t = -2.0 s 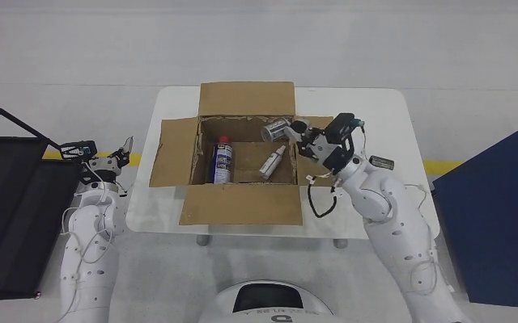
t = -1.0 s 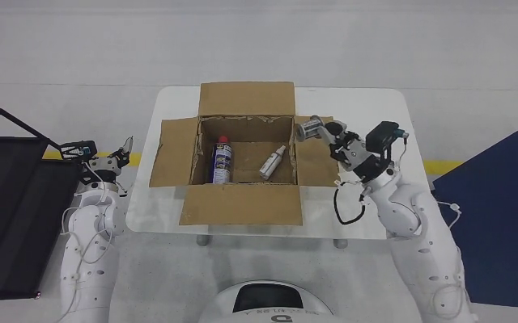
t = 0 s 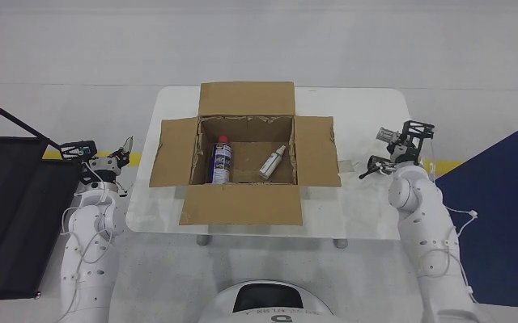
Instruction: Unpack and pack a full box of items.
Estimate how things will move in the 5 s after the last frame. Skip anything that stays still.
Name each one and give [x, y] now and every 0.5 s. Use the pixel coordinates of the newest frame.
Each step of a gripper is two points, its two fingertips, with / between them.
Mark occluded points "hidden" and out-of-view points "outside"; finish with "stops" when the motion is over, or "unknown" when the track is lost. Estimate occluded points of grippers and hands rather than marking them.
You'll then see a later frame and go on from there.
silver flanged metal cylinder: [389, 136] [376, 140] [373, 142] [371, 141] [371, 134] [370, 122] [368, 115] [369, 119] [370, 123] [372, 134] hidden
robot's right gripper: [400, 134]/[401, 134] [385, 136]/[386, 136] [382, 138]/[383, 138] [375, 138]/[392, 138] [378, 131]/[396, 133] [381, 129]/[405, 132] [374, 131]/[416, 137] [365, 120]/[402, 123] [343, 121]/[372, 115] [292, 147]/[305, 127] [260, 129]/[280, 132]

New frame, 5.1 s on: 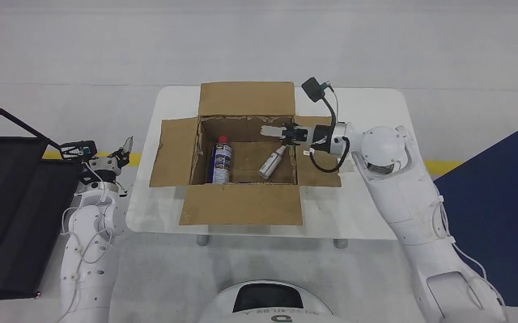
silver flanged metal cylinder: hidden hidden [370, 123] [370, 121] [369, 120] [371, 131] [371, 139] [371, 135] [370, 124] stops
small white spray bottle: [272, 163] [272, 163] [272, 163] [271, 163] [270, 163] [256, 162] [252, 162] [251, 162] [252, 162] [250, 156] [270, 130]
robot's right gripper: [260, 129]/[280, 132] [248, 132]/[279, 148] [248, 143]/[283, 155] [245, 150]/[281, 156] [244, 155]/[279, 158] [249, 158]/[267, 158] [246, 159]/[264, 158] [243, 157]/[263, 157] [248, 159]/[260, 158] [246, 150]/[254, 150] [256, 127]/[263, 125]

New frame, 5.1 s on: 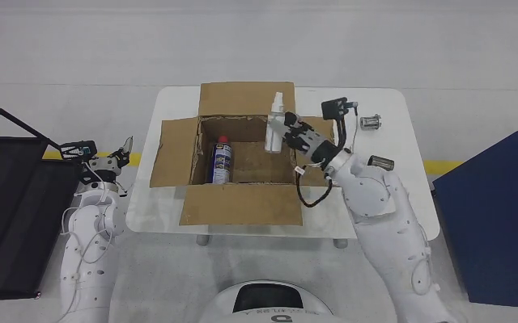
silver flanged metal cylinder: [370, 123] [372, 133] [372, 137] [371, 129] [370, 121] [370, 120] [371, 127] stops
small white spray bottle: [275, 124] [369, 118] [364, 131] [393, 150] [411, 168] [404, 178] [401, 181] [400, 181] [399, 180] [398, 180] hidden
robot's right gripper: [273, 119]/[279, 117] [372, 110]/[374, 111] [370, 118]/[371, 120] [371, 148]/[375, 150] [422, 163]/[425, 168] [407, 171]/[410, 177] [403, 173]/[408, 180] [401, 170]/[409, 182] [411, 154]/[422, 177] [431, 140]/[423, 153] [425, 144]/[409, 146]

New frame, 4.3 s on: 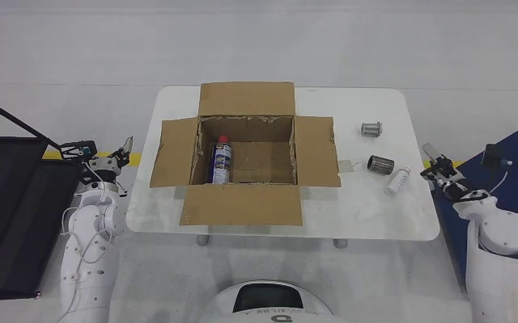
robot's right gripper: [425, 143]/[428, 165] [423, 145]/[408, 147] [424, 144]/[408, 146] [305, 141]/[306, 132] [272, 137]/[286, 130] [227, 151]/[265, 136] [222, 152]/[261, 130] [238, 172]/[269, 145] [238, 186]/[263, 158] [242, 191]/[265, 162] [245, 193]/[266, 160]

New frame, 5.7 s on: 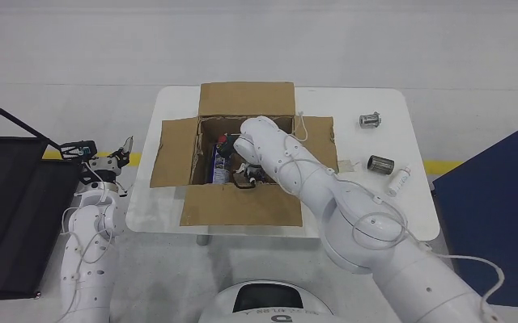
silver flanged metal cylinder: [370, 120] [370, 121] [372, 130] [372, 133] [371, 132] [371, 128] [370, 124] [371, 130] [372, 134] [371, 130] [370, 123]
large blue spray can with red cap: [221, 162] [221, 161] [218, 162] [219, 163] [221, 163] [223, 163] [225, 163] [228, 163] [237, 163] [259, 163] [263, 163]
small blue spray can: hidden hidden [224, 157] [221, 145] [226, 134] [245, 122] [264, 111] [321, 110] [344, 120] [363, 160] [356, 172]
robot's right gripper: [250, 180]/[263, 163] [250, 176]/[256, 168] [222, 148]/[229, 141] [214, 133]/[221, 127] [214, 133]/[221, 127] [213, 125]/[219, 118] [242, 105]/[251, 97] [318, 98]/[328, 94] [358, 103]/[363, 102] [363, 149]/[371, 150] [355, 160]/[364, 160]

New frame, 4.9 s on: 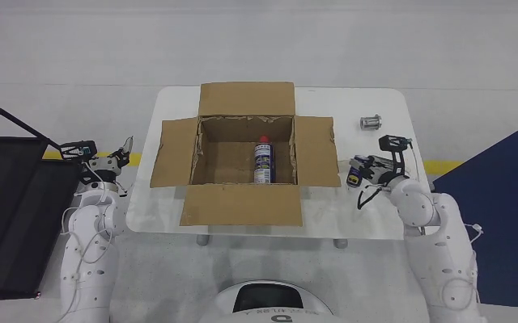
silver flanged metal cylinder: [370, 123] [371, 123] [371, 130] [372, 134] [371, 131] [370, 126] [370, 123] [371, 130] [372, 133] [371, 129] [371, 124]
large blue spray can with red cap: [264, 163] [261, 163] [251, 163] [246, 163] [247, 163] stops
robot's right gripper: [355, 160]/[364, 160] [352, 161]/[361, 162] [348, 162]/[361, 163] [344, 163]/[361, 165] [348, 158]/[368, 161] [370, 136]/[394, 140] [357, 138]/[379, 139] [287, 146]/[315, 131] [244, 142]/[276, 131] [238, 145]/[280, 141] [232, 158]/[273, 150]

